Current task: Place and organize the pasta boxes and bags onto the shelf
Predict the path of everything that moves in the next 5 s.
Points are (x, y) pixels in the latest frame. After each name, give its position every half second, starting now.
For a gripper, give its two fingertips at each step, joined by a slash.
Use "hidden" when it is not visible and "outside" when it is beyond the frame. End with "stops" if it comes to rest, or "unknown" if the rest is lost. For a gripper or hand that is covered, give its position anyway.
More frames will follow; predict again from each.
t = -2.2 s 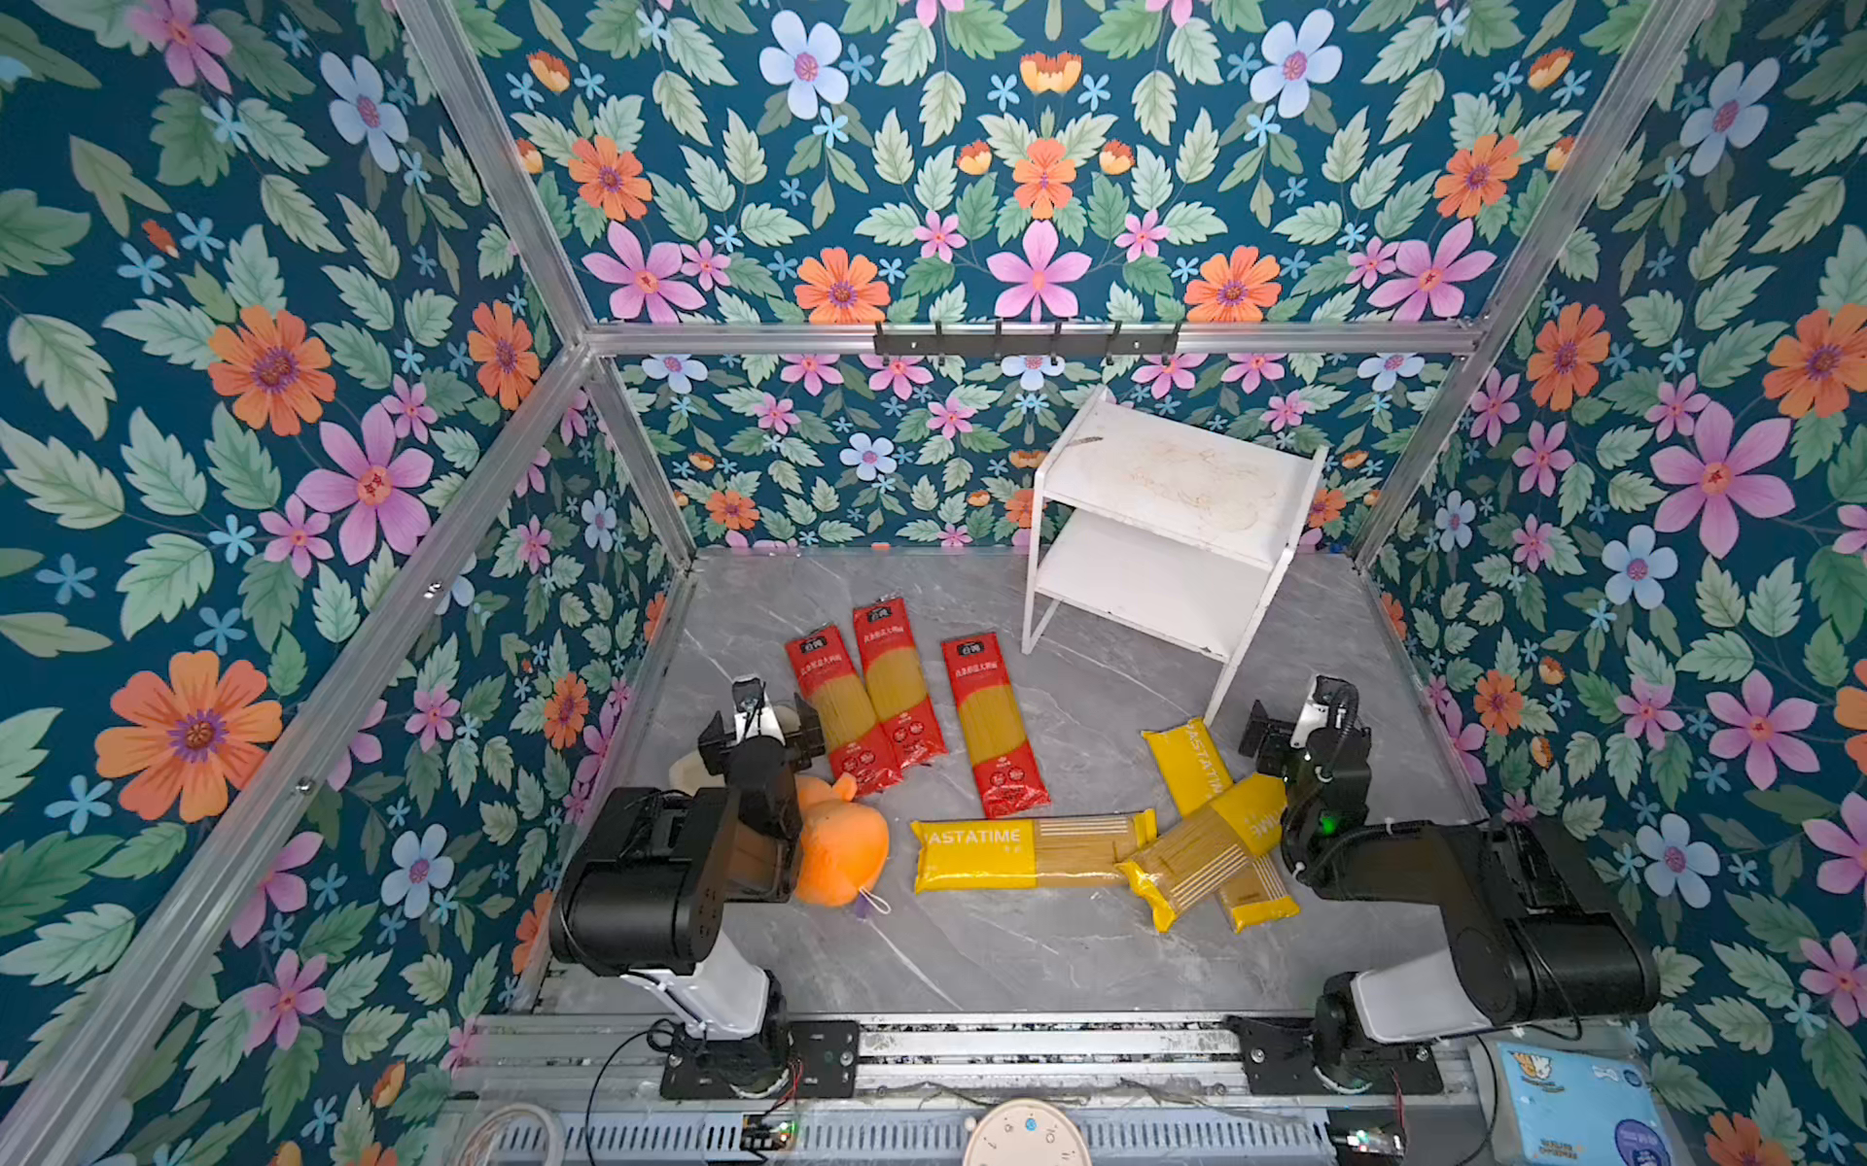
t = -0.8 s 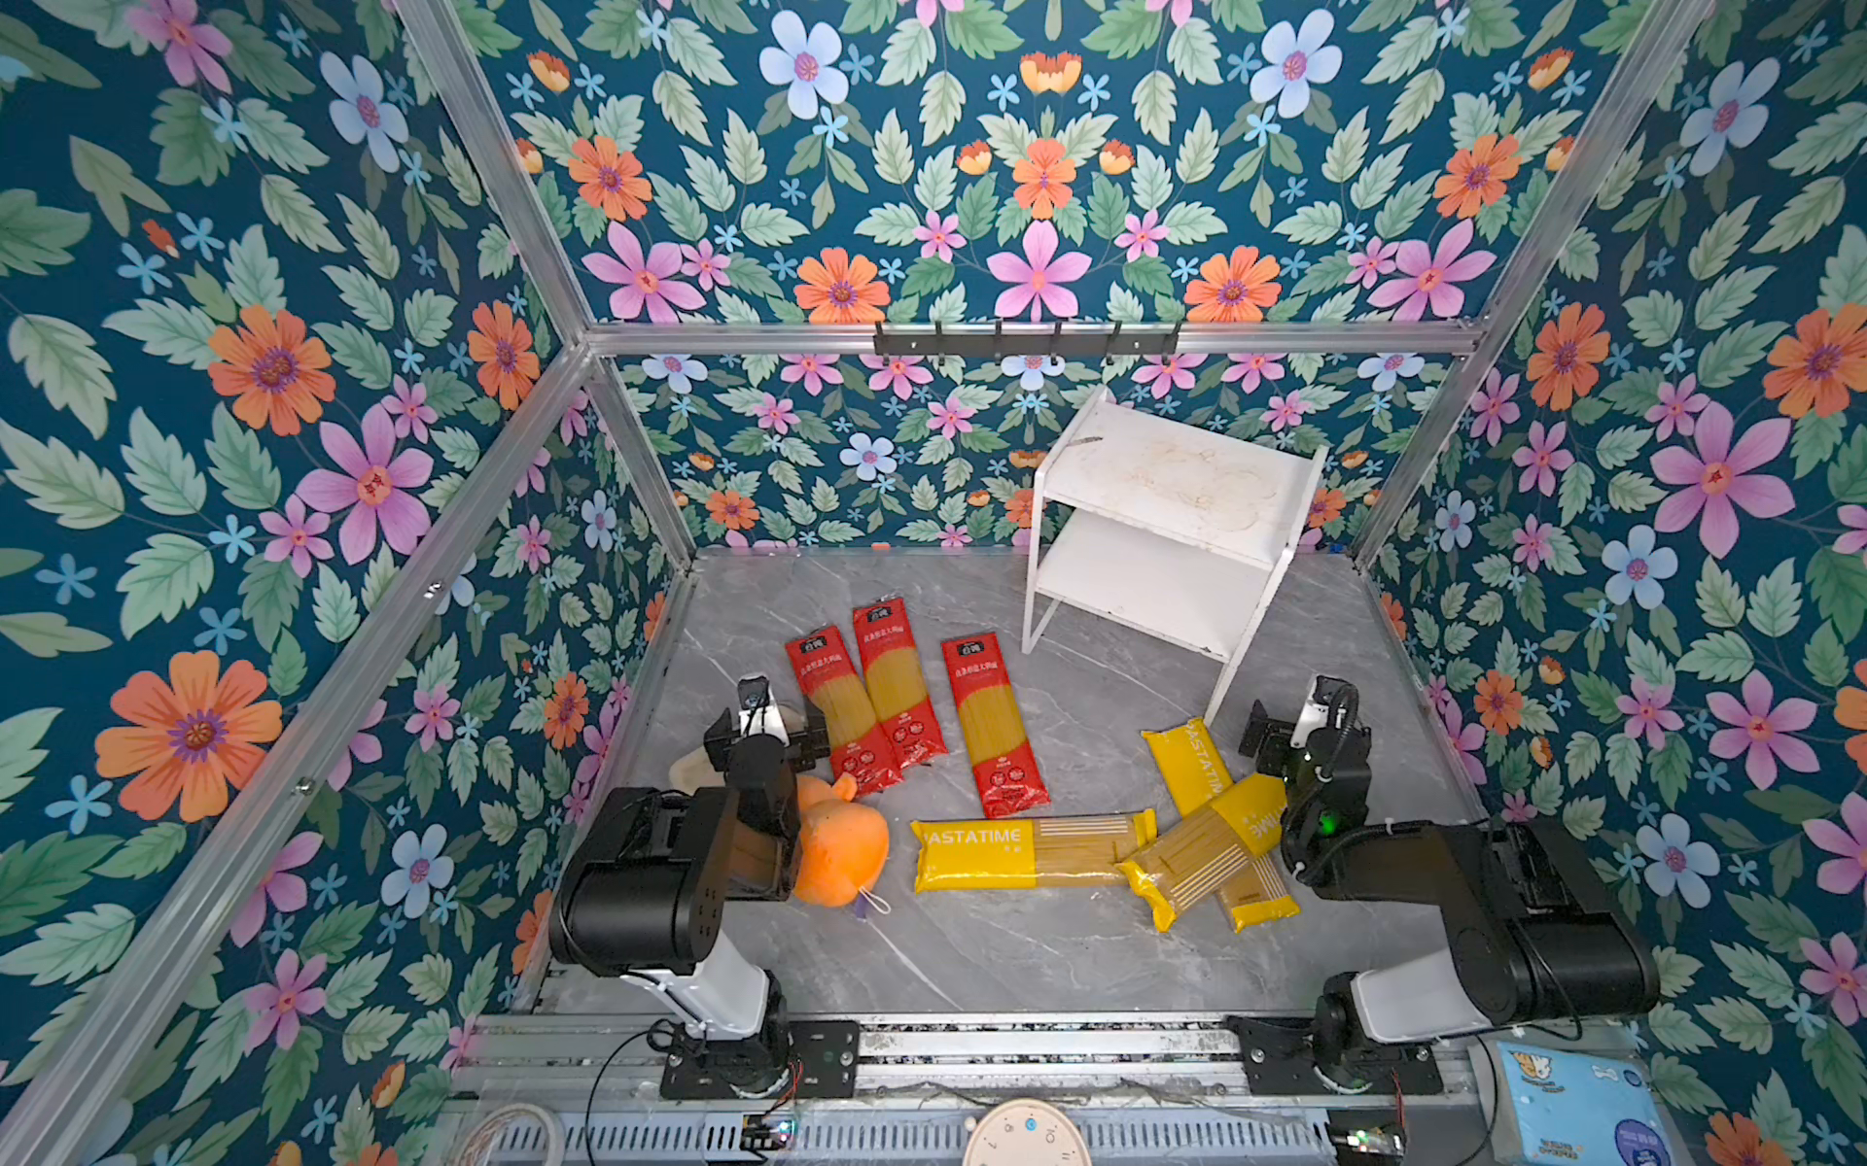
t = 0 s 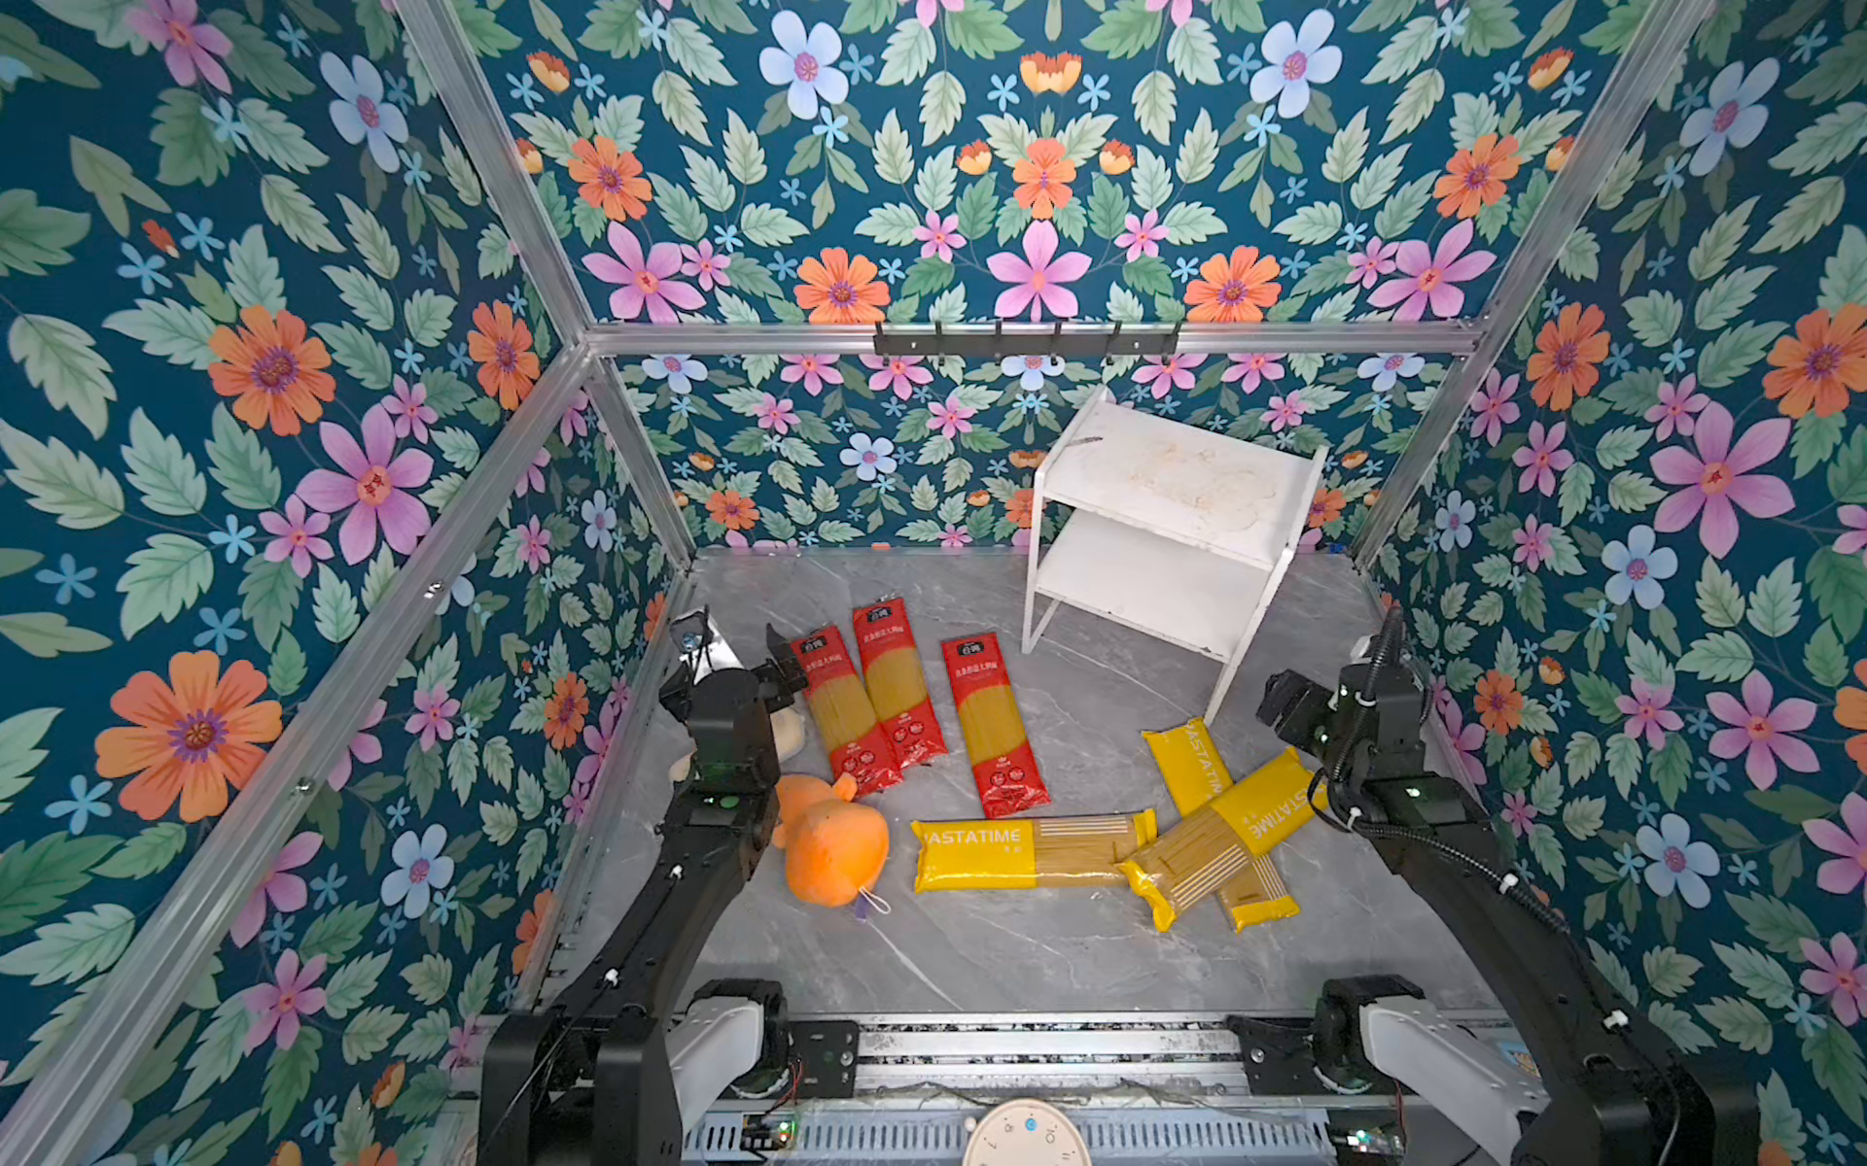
yellow spaghetti bag: (1222, 837) (1222, 837) (1222, 837) (1223, 836) (1225, 833) (1209, 821) (1145, 775) (1089, 688) (1072, 657) (1053, 612) (1060, 574)
robot's left gripper: (693, 661)/(768, 631) (864, 690)/(921, 681) (1059, 769)/(1109, 790) (1097, 785)/(1140, 810) (1095, 761)/(1136, 778) (1068, 739)/(1108, 756) (1059, 730)/(1091, 754) (1073, 705)/(1097, 726) (1083, 697)/(1088, 702) (1058, 631)/(1063, 634) (1073, 610)/(1077, 611)
robot's right gripper: (1270, 681)/(1333, 714) (1226, 791)/(1276, 832) (1260, 816)/(1299, 869) (1253, 784)/(1279, 825) (1264, 792)/(1271, 802) (1234, 763)/(1238, 766) (1139, 717)/(1143, 716) (1093, 621)/(1096, 620) (1086, 605)/(1090, 602) (1105, 650)/(1118, 642) (1088, 686)/(1098, 681)

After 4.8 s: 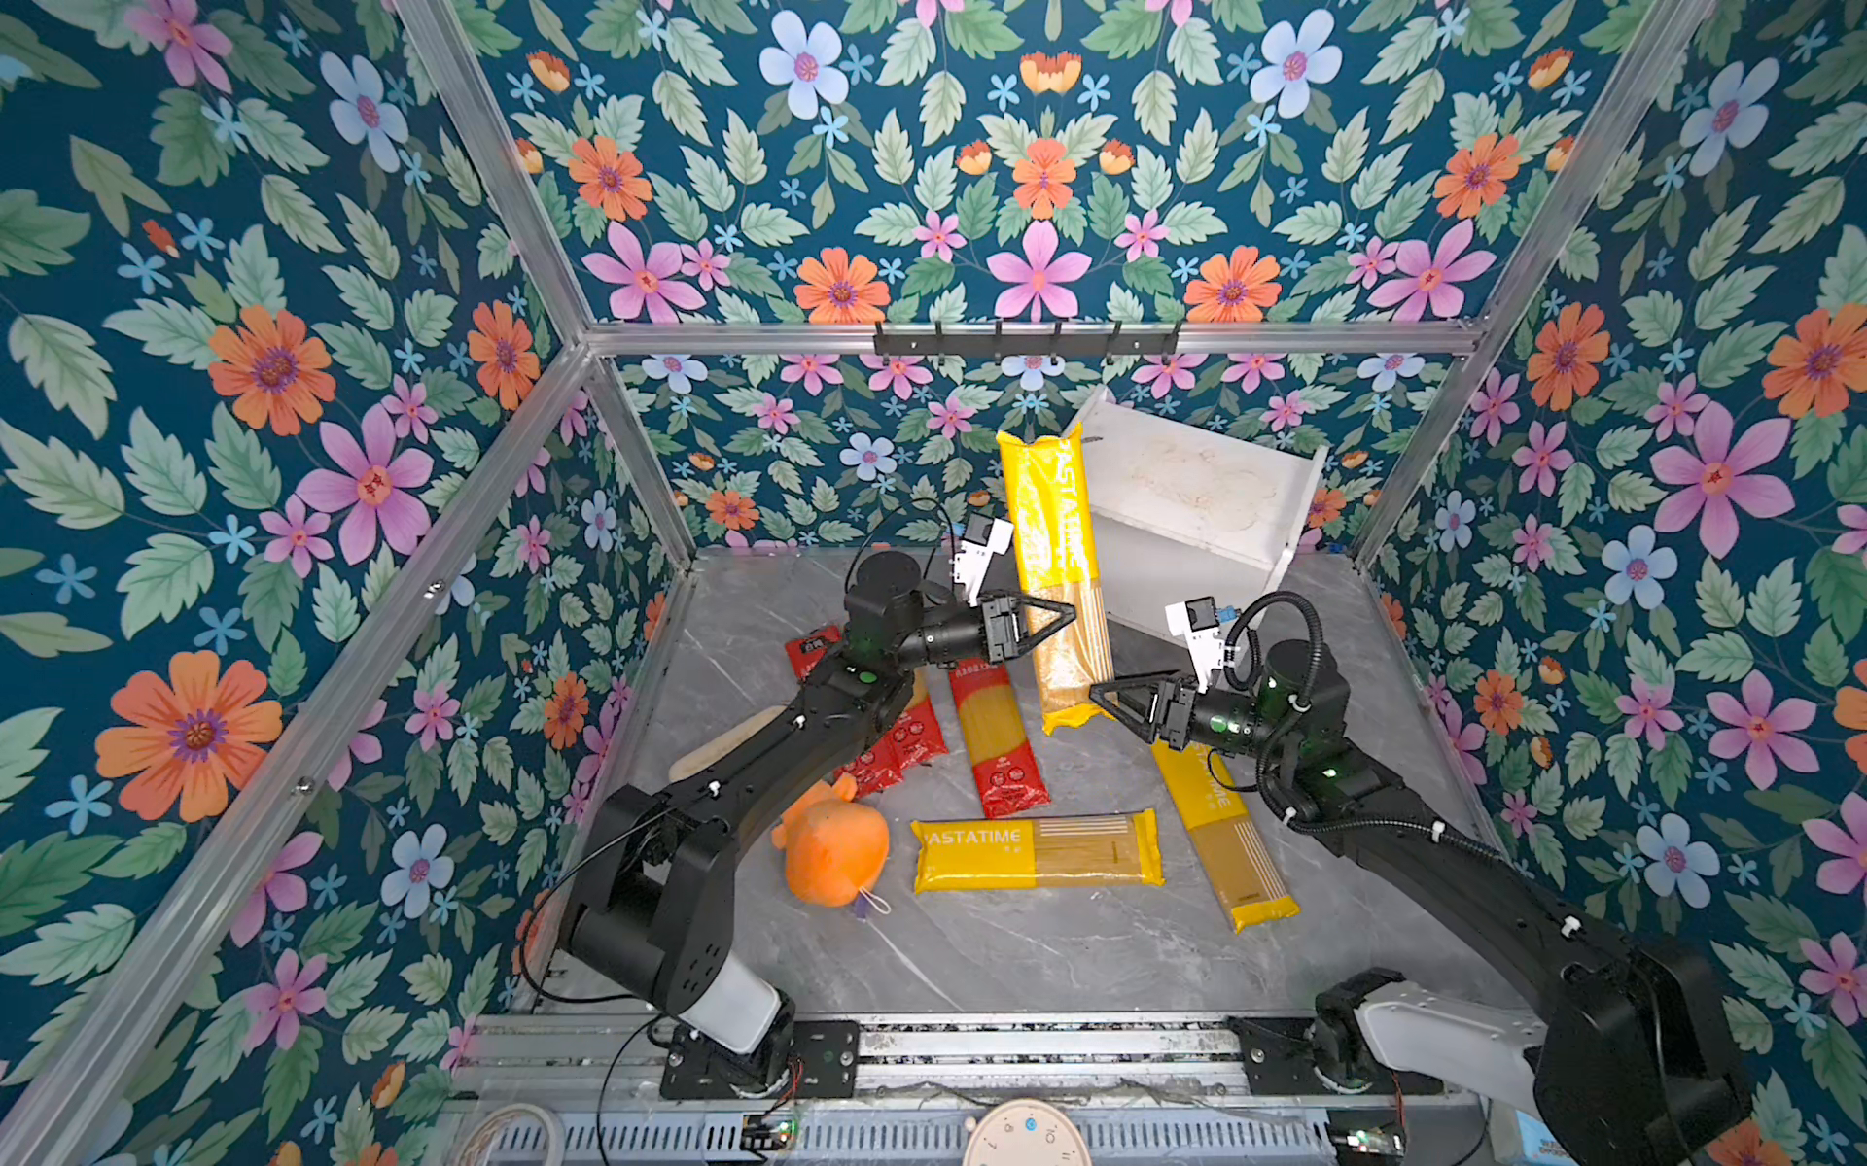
yellow spaghetti bag: (1059, 577) (1070, 560) (1113, 521) (1150, 487) (1128, 472) (1107, 467) stops
robot's left gripper: (1070, 609)/(1074, 610) (1079, 595)/(1083, 595) (1060, 543)/(1074, 540) (1002, 595)/(1019, 587) (977, 642)/(1000, 636) (978, 664)/(1003, 661) (978, 669)/(1005, 665) (972, 679)/(1001, 675) (985, 741)/(1023, 742) (983, 816)/(1024, 821) (1004, 893)/(1046, 903)
robot's right gripper: (1092, 690)/(1106, 683) (1093, 669)/(1094, 668) (1121, 614)/(1122, 615) (1130, 549)/(1132, 554) (1092, 509)/(1094, 514) (1090, 535)/(1101, 555) (1092, 519)/(1093, 522) (1090, 527)/(1107, 551) (1049, 721)/(1074, 734) (1059, 788)/(1089, 792) (1042, 797)/(1074, 797)

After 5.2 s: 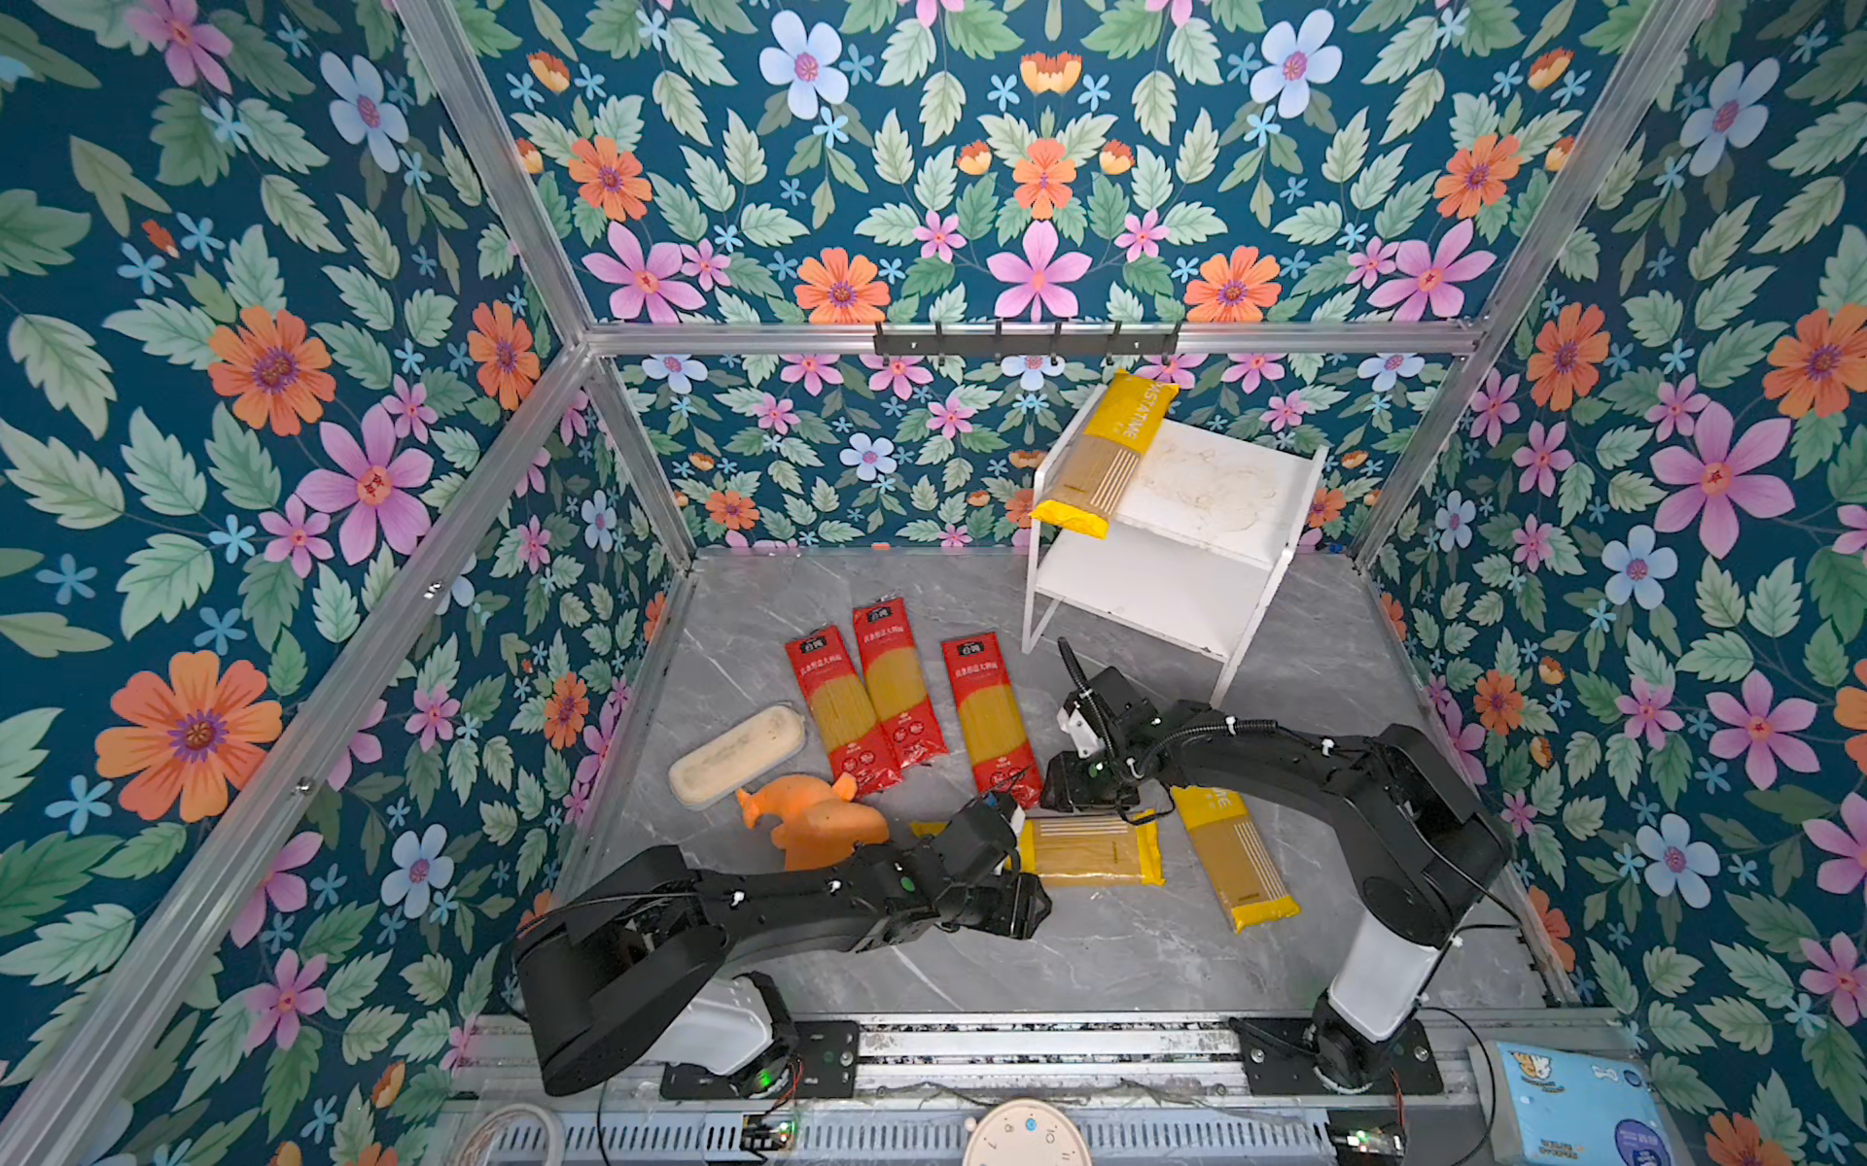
yellow spaghetti bag: (1036, 851) (1036, 860) (1036, 853) (1034, 823) (1031, 743) (1034, 690) (1042, 690) (1063, 662) (1106, 608) (1182, 517) (1198, 480)
robot's left gripper: (1005, 903)/(1047, 912) (988, 871)/(1024, 872) (990, 872)/(1015, 871) (967, 821)/(996, 819) (946, 735)/(988, 735) (1006, 668)/(1032, 677) (1035, 660)/(1040, 663) (1061, 622)/(1064, 622) (1085, 582)/(1095, 582) (1055, 574)/(1073, 571) (1006, 658)/(1028, 652)
robot's right gripper: (1042, 803)/(1075, 804) (1042, 852)/(1073, 850) (1038, 859)/(1045, 857) (1034, 833)/(1035, 832) (1044, 749)/(1046, 748) (1047, 713)/(1048, 712) (1058, 723)/(1063, 718) (1084, 772)/(1095, 762) (1104, 731)/(1106, 728) (1157, 600)/(1161, 603) (1152, 534)/(1155, 542)

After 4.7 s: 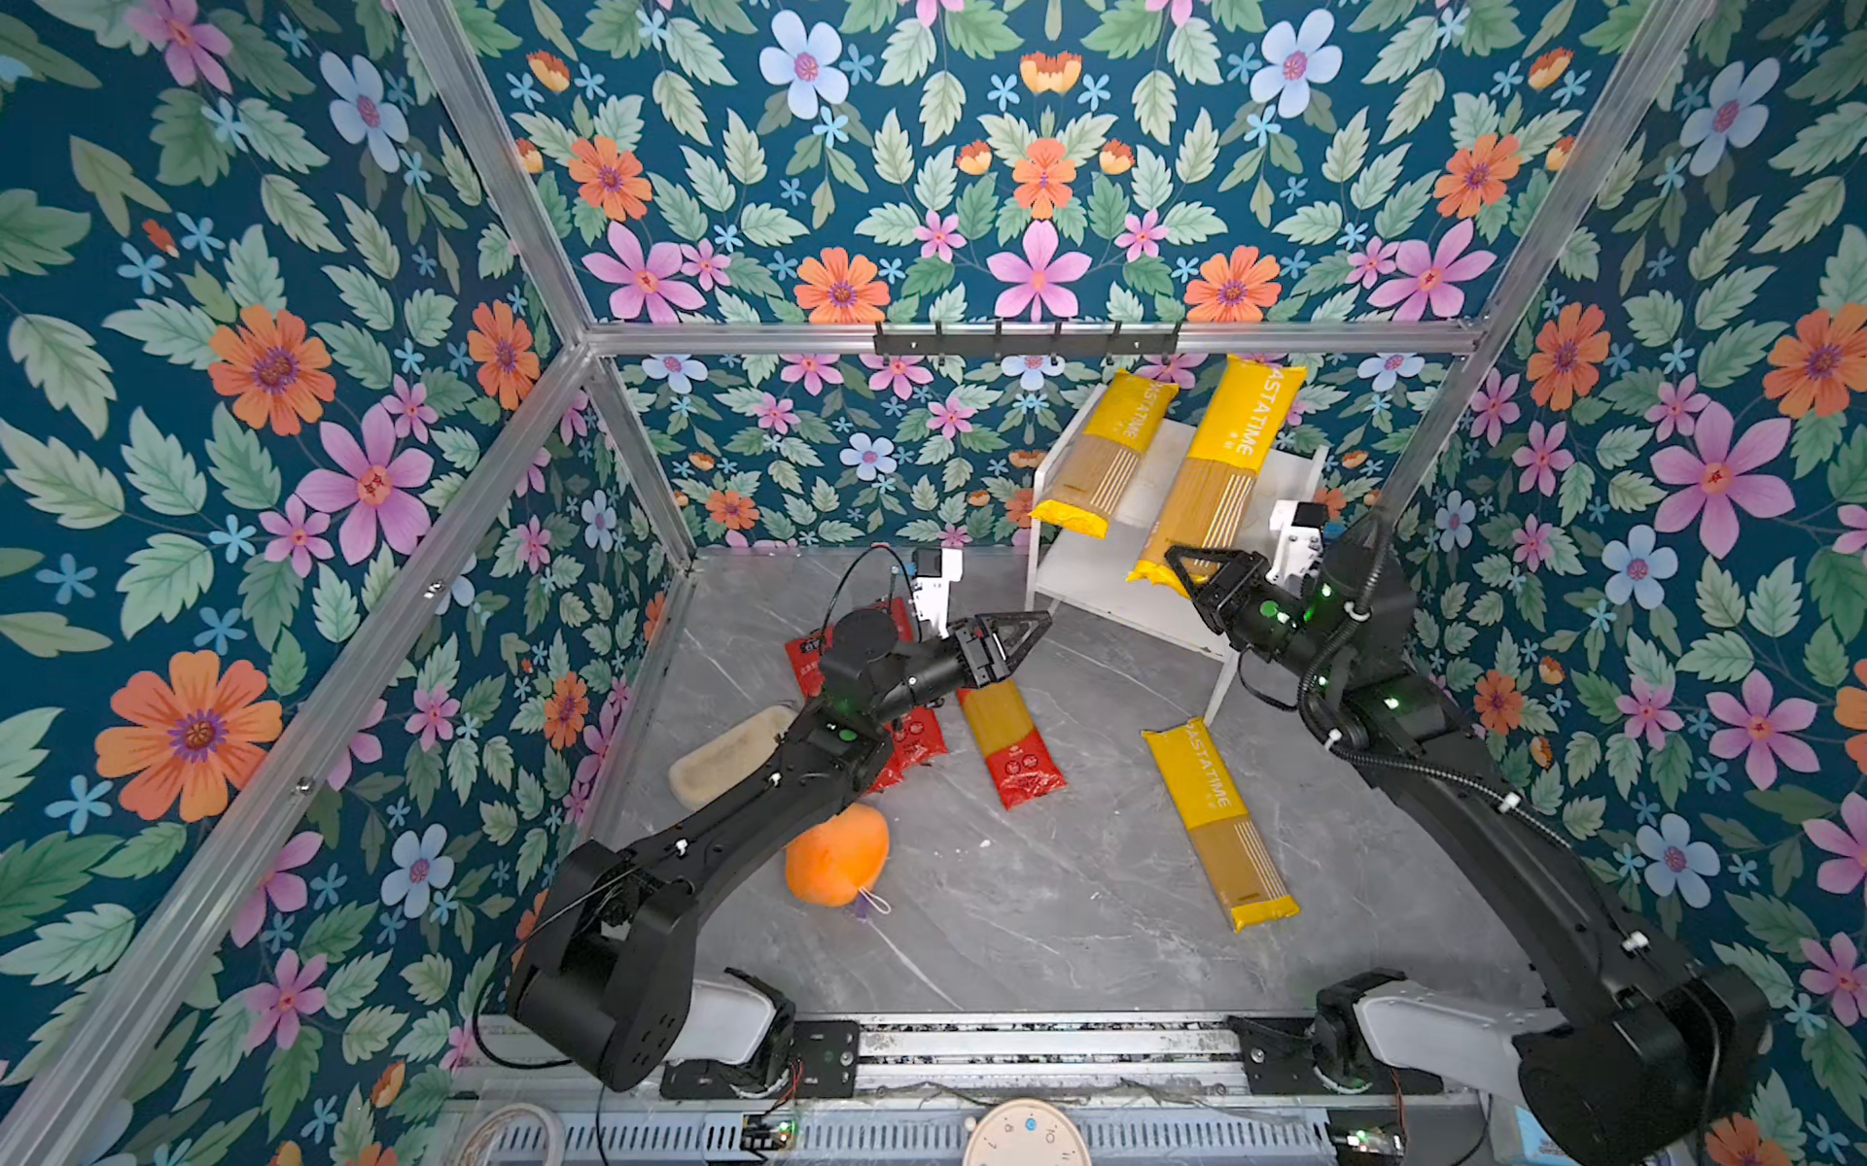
yellow spaghetti bag: (1217, 475) (1181, 484) (1187, 489) (1177, 472) stops
yellow spaghetti bag: (1219, 825) (1219, 825) (1219, 825) (1219, 825) (1219, 825) (1219, 825) (1219, 825) (1219, 825) (1165, 819) (1141, 810) (1136, 810)
robot's left gripper: (1028, 621)/(1048, 617) (1004, 670)/(1027, 663) (1014, 675)/(1037, 669) (1020, 677)/(1044, 672) (1022, 678)/(1046, 673) (1032, 687)/(1062, 687) (1066, 762)/(1108, 774) (1072, 783)/(1117, 791) (1042, 773)/(1087, 778) (1067, 802)/(1112, 809) (1086, 818)/(1122, 824)
robot's right gripper: (1171, 552)/(1174, 558) (1149, 524)/(1155, 543) (1174, 557)/(1178, 569) (1157, 537)/(1159, 540) (1155, 532)/(1162, 547) (1126, 609)/(1142, 627) (1167, 790)/(1199, 805) (1220, 826)/(1259, 850) (1144, 840)/(1180, 857) (1188, 799)/(1213, 825) (1189, 770)/(1209, 794)

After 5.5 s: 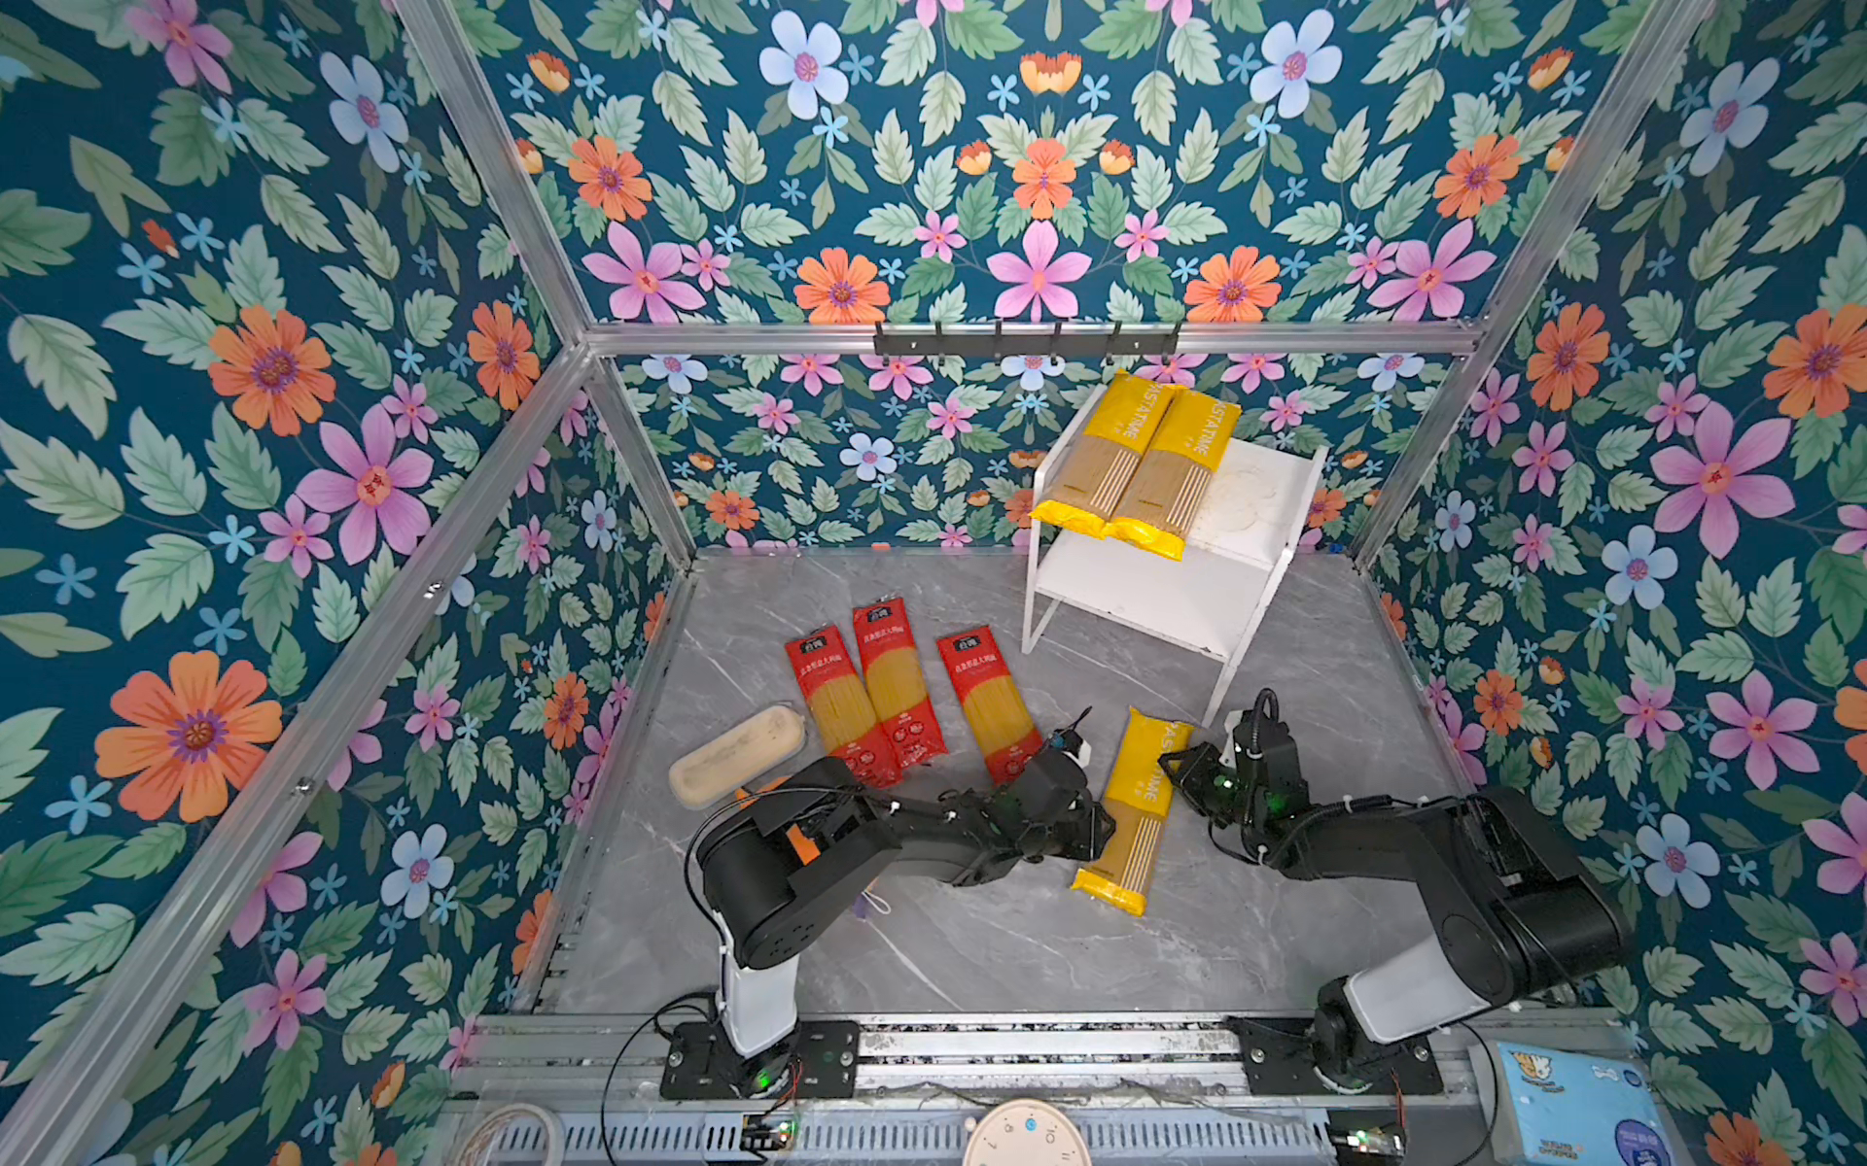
yellow spaghetti bag: (1132, 810) (1123, 799) (1115, 755) (1103, 731) (1086, 688) (1091, 651) (1117, 618) (1199, 516) (1241, 483) stops
robot's left gripper: (1089, 824)/(1111, 827) (1061, 803)/(1085, 805) (1050, 758)/(1085, 774) (1092, 748)/(1107, 764) (1089, 723)/(1093, 727) (1100, 679)/(1104, 683) (1107, 635)/(1116, 641) (1103, 609)/(1122, 620) (1077, 667)/(1096, 672) (1069, 680)/(1088, 684) (1068, 690)/(1086, 692)
robot's right gripper: (1162, 762)/(1169, 770) (1148, 752)/(1150, 754) (1134, 697)/(1136, 697) (1117, 675)/(1118, 673) (1137, 706)/(1141, 693) (1123, 767)/(1129, 749) (1127, 737)/(1128, 735) (1179, 636)/(1181, 636) (1218, 566)/(1220, 571) (1224, 554)/(1229, 569) (1231, 571)/(1235, 583)

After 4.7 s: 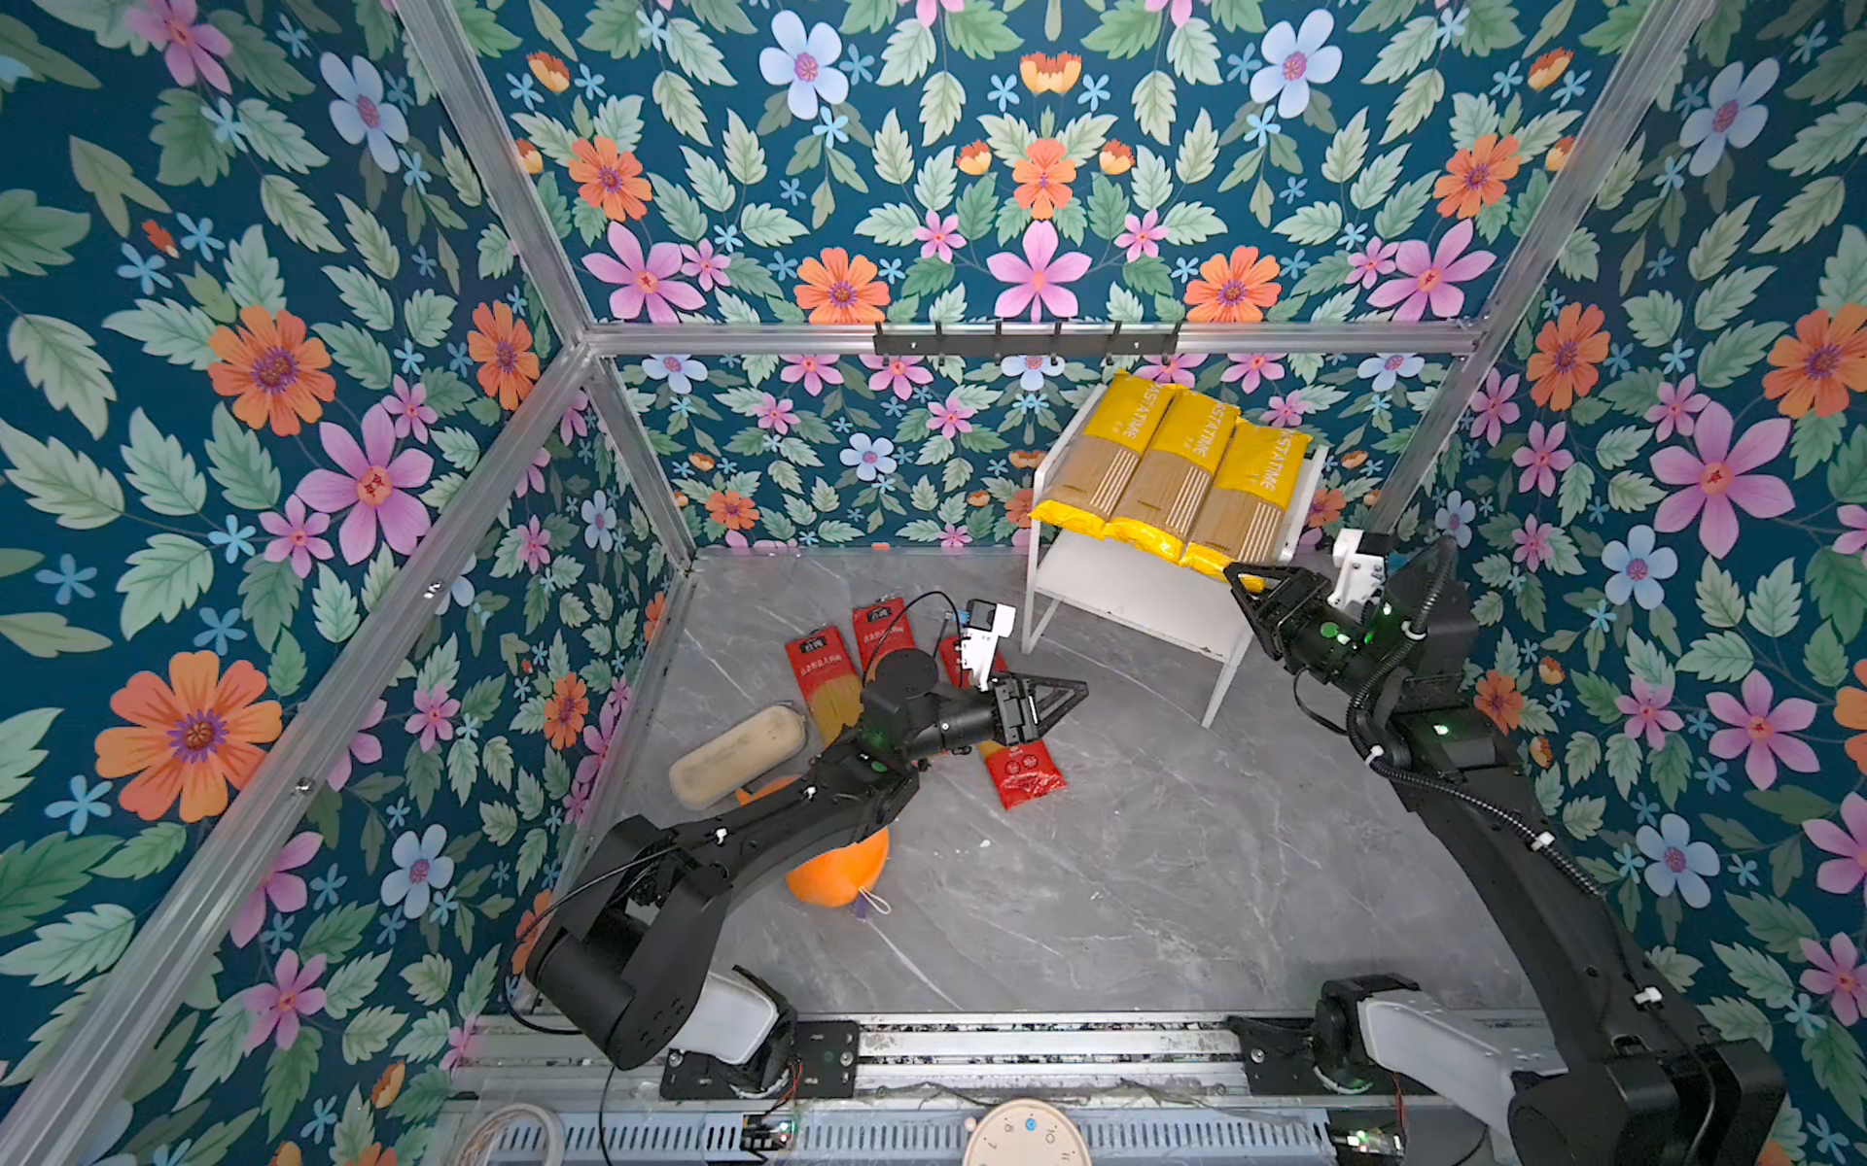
red spaghetti bag: (998, 714) (998, 714) (998, 714) (998, 714) (998, 714) (1000, 720) (1011, 749) (1023, 778) (1028, 794) stops
robot's left gripper: (1068, 686)/(1086, 689) (1067, 693)/(1084, 695) (1059, 696)/(1079, 699) (1028, 740)/(1058, 743) (985, 755)/(1019, 753) (925, 746)/(960, 737) (927, 753)/(961, 743) (962, 756)/(994, 748) (972, 779)/(1003, 771) (980, 779)/(1005, 772) (987, 770)/(1008, 764)
robot's right gripper: (1229, 567)/(1235, 585) (1234, 562)/(1237, 570) (1227, 589)/(1236, 610) (1148, 718)/(1164, 732) (1056, 758)/(1083, 764) (1016, 763)/(1045, 764) (1033, 825)/(1060, 820) (1071, 813)/(1098, 817) (1041, 742)/(1074, 749) (1024, 743)/(1051, 749) (1035, 749)/(1039, 750)

